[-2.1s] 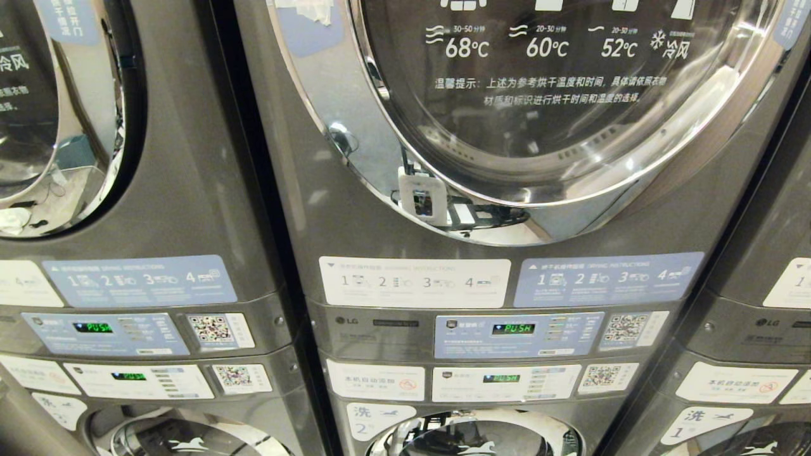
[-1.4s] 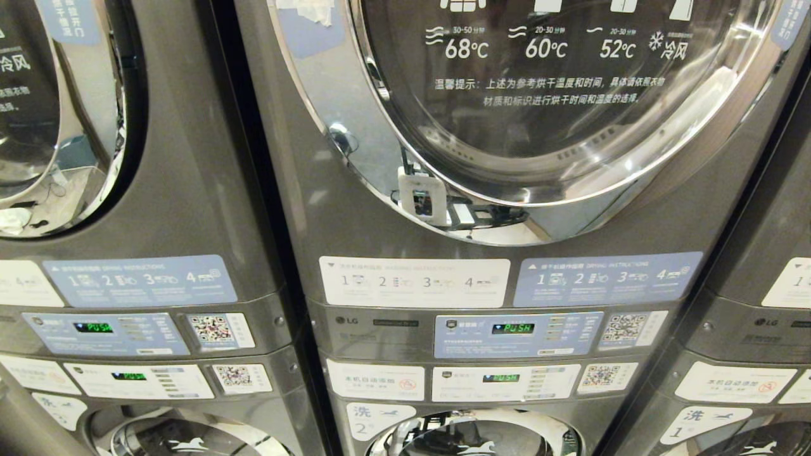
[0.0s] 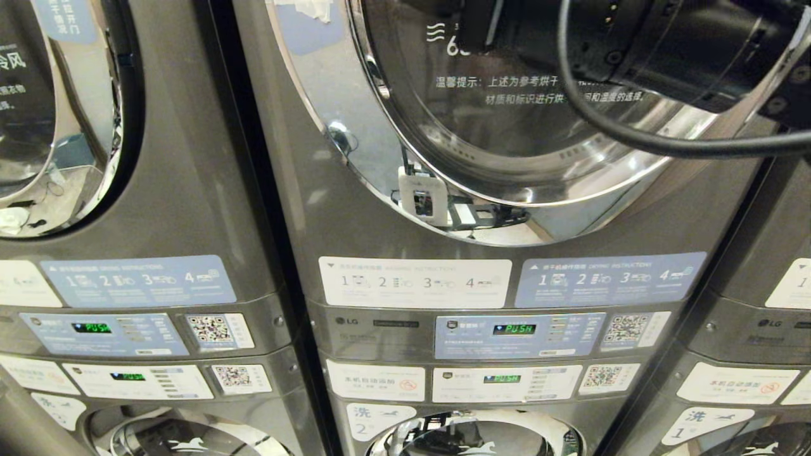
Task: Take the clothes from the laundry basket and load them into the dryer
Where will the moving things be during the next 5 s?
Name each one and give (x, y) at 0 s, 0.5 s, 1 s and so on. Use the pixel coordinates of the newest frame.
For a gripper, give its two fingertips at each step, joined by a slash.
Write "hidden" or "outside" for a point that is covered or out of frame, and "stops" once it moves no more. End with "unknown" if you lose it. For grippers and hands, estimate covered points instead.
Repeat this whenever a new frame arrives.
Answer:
round dryer door: (527, 99) (527, 99) (527, 99) (526, 100) (523, 104) (519, 109) (514, 115) (511, 119) stops
right gripper: outside outside (267, 25)/(277, 22) (242, 35)/(253, 33) (215, 40)/(229, 39) (226, 54)/(246, 50) (260, 74)/(292, 66) (402, 75)/(431, 67) (694, 78)/(708, 69) outside outside

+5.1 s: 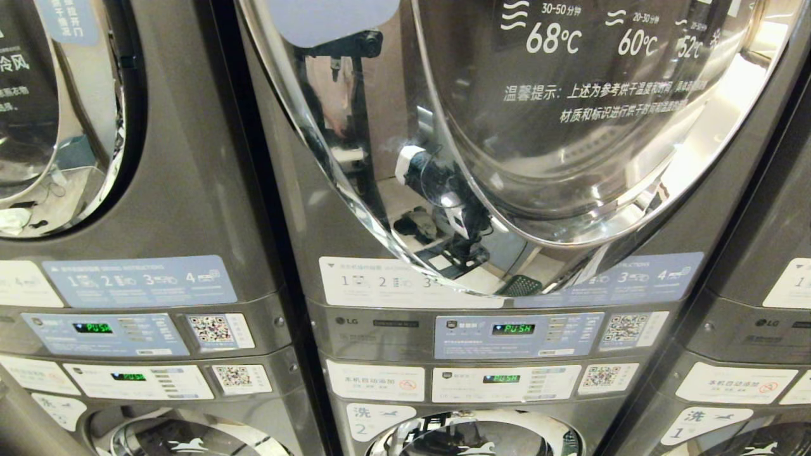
round dryer door: (509, 122) (509, 122) (509, 122) (510, 118) (511, 106) (510, 92) stops
left gripper: outside outside outside outside outside outside outside outside outside (325, 104)/(319, 101) (375, 111)/(368, 107)

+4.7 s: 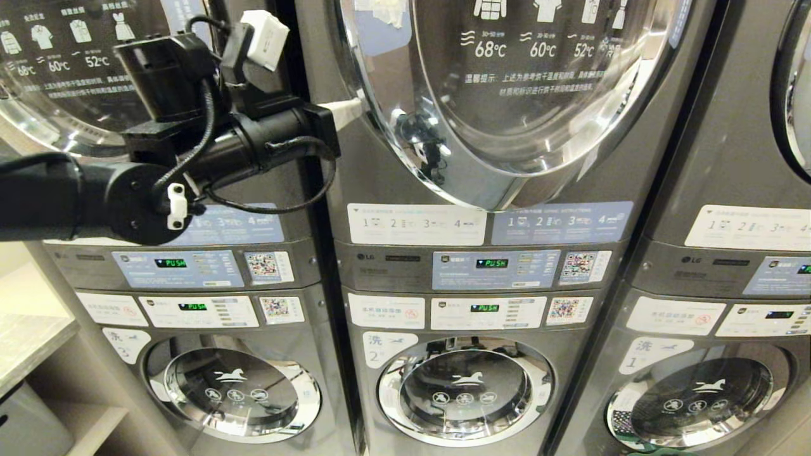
round dryer door: (508, 87) (515, 89) (561, 101) (635, 114) (708, 127) (737, 122) (737, 111) stops
left gripper: (362, 108)/(356, 104) (389, 114)/(382, 110) (454, 132)/(445, 125) (406, 181)/(397, 176) (358, 231)/(350, 226) (228, 362)/(221, 356) outside outside outside outside outside

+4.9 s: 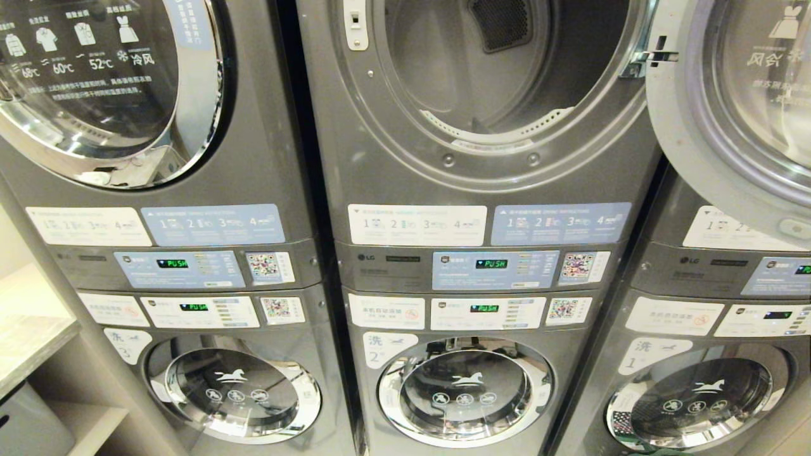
round dryer door: (739, 108) (739, 108) (721, 112) (699, 116) (670, 120) (637, 127) (608, 127) (603, 128) stops

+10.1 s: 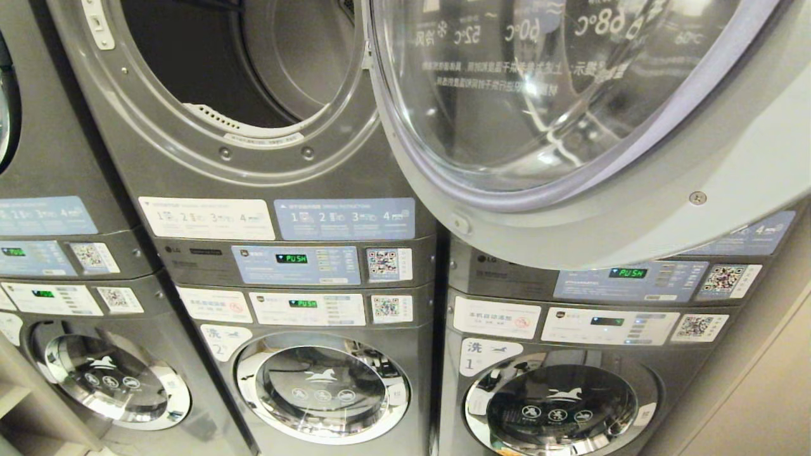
round dryer door: (597, 120) (596, 117) (595, 113) (592, 109) (590, 104) (587, 97) (583, 84) (578, 69) (560, 54) (514, 30) hidden

